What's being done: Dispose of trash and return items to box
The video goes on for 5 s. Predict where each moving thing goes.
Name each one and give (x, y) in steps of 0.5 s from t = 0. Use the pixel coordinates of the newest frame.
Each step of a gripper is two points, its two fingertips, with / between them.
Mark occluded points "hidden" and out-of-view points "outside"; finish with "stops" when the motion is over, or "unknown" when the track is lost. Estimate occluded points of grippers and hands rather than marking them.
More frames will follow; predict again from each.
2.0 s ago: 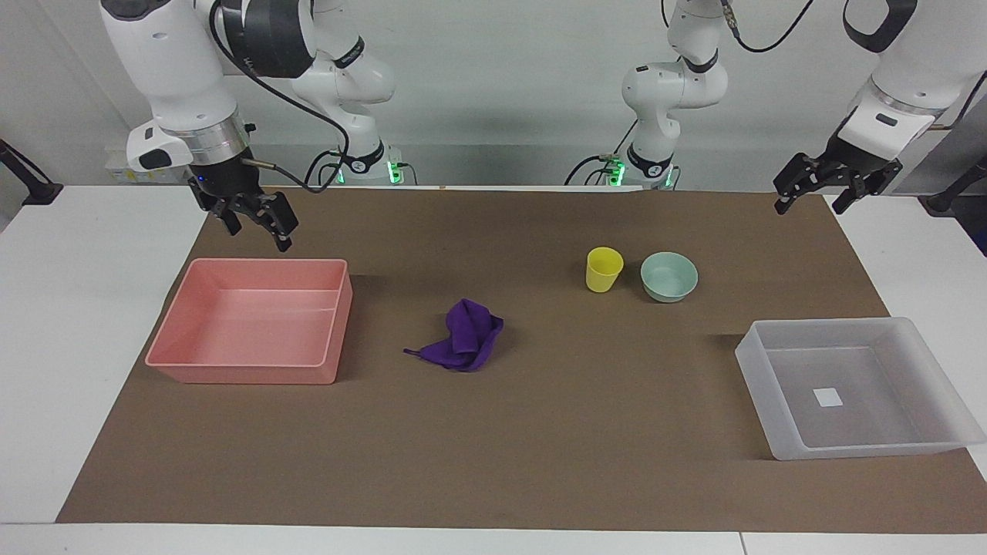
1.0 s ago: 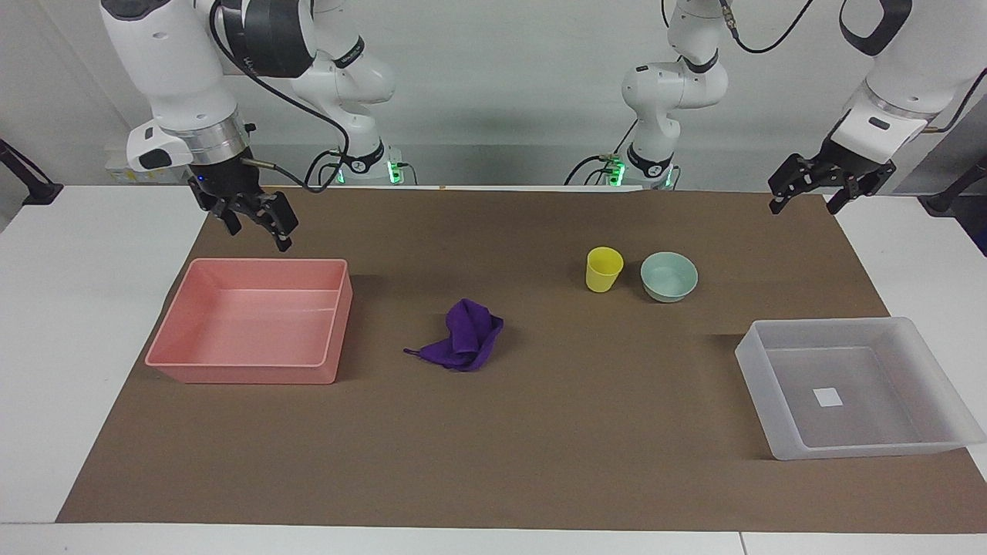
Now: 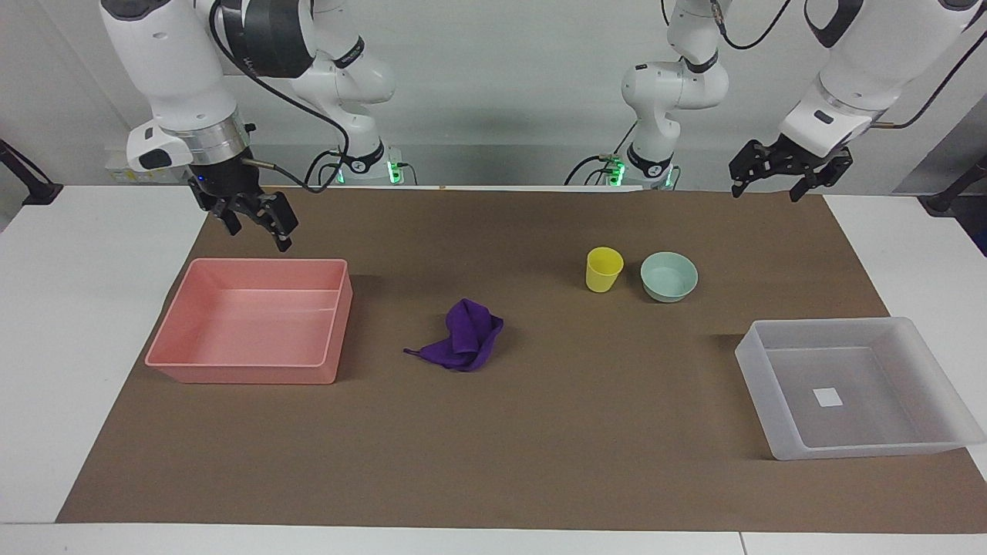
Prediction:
mint green bowl: (669, 277) (669, 277) (669, 277) (669, 277) (669, 278) (676, 276) (717, 259) (805, 311) (817, 355) (800, 365) (793, 370)
robot's left gripper: (740, 193)/(793, 196) (737, 197)/(789, 200) (707, 251)/(753, 253) (679, 275)/(719, 276) (678, 288)/(697, 289) (691, 283)/(693, 283) (742, 261)/(744, 261) (833, 314)/(835, 314) (842, 355)/(843, 355) (816, 367)/(829, 366) (769, 301)/(815, 306)
robot's right gripper: (238, 232)/(285, 247) (238, 232)/(285, 247) (238, 232)/(285, 247) (238, 232)/(285, 247) (238, 232)/(285, 247) (237, 232)/(285, 247) (245, 249)/(293, 263) (318, 316)/(366, 326) (416, 348)/(461, 358) (458, 343)/(498, 352) (457, 330)/(486, 336)

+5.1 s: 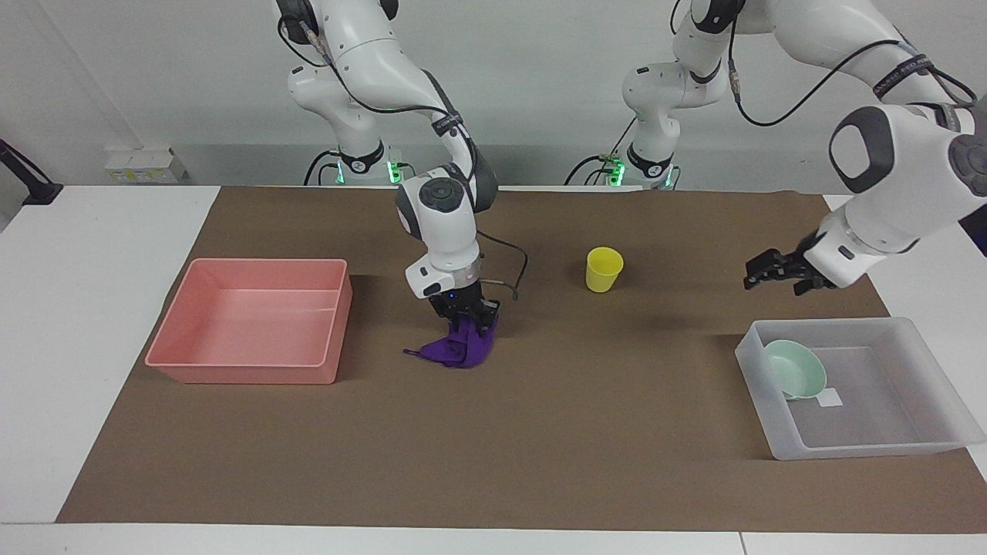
purple cloth: (460, 344) (457, 344) (359, 315) (278, 292) (253, 303) (274, 325) stops
yellow cup: (603, 270) (603, 270) (603, 270) (603, 270) (606, 270) (621, 267) (681, 265) (772, 279) (852, 304) (854, 323) (830, 359)
robot's left gripper: (749, 285)/(796, 290) (629, 260)/(671, 270) (597, 265)/(637, 273) (603, 270)/(638, 276) (617, 276)/(619, 277) (630, 269)/(632, 269) (754, 272)/(757, 272) (854, 291)/(857, 291) (881, 307)/(884, 307) (866, 337)/(868, 337) (837, 376)/(839, 377)
robot's right gripper: (458, 329)/(482, 334) (452, 330)/(456, 331) (357, 298)/(362, 300) (260, 277)/(264, 280) (245, 294)/(248, 296) (239, 290)/(265, 303) (229, 240)/(272, 257) (227, 207)/(274, 224) stops

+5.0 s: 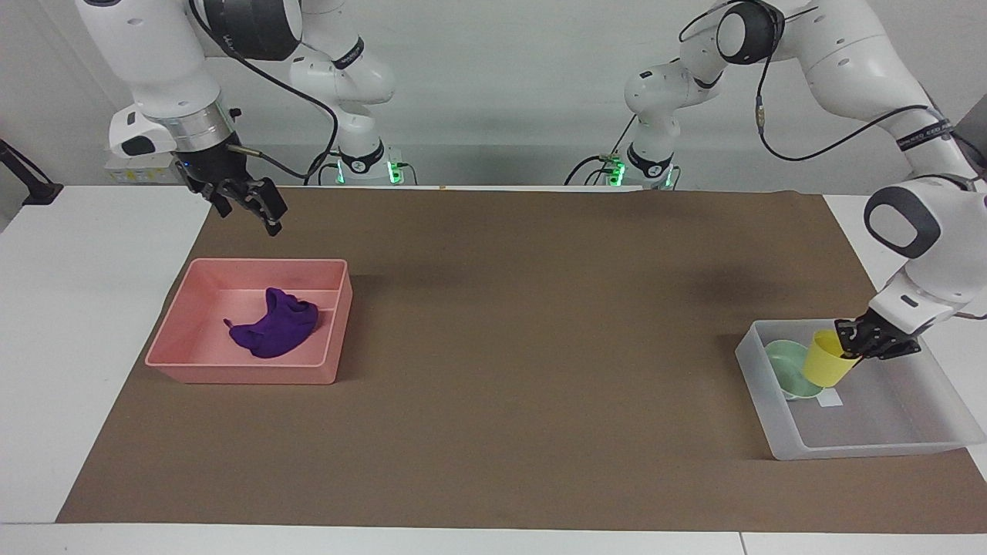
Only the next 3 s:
yellow cup: (830, 359) (815, 373) stops
robot's left gripper: (837, 376)/(839, 377) (822, 374)/(837, 378) (803, 343)/(852, 357) (765, 270)/(818, 274) (766, 225)/(819, 225) (759, 219)/(810, 219) (757, 216)/(808, 216)

